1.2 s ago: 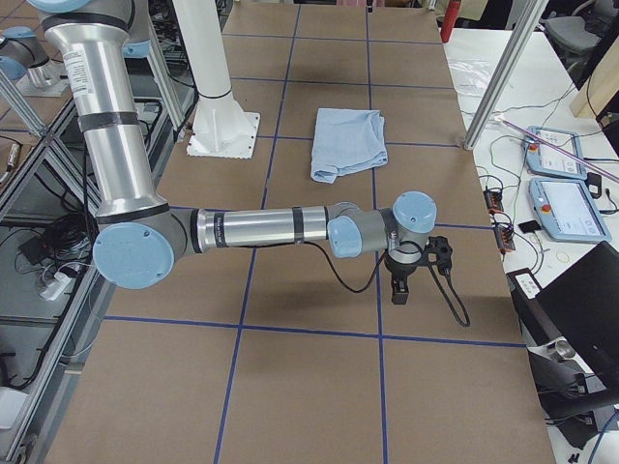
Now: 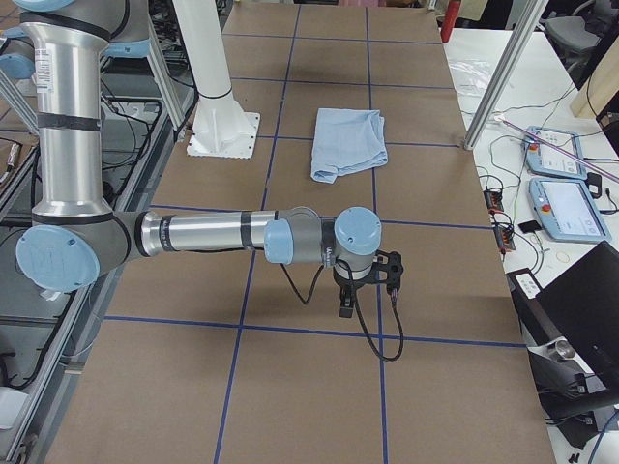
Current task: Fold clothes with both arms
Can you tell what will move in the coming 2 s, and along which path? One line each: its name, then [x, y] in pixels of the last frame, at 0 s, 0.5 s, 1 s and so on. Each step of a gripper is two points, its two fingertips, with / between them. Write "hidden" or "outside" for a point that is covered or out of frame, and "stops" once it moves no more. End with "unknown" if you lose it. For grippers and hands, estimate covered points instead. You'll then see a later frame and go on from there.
robot's right gripper: [347, 278]/[345, 312] [343, 290]/[341, 324] stops

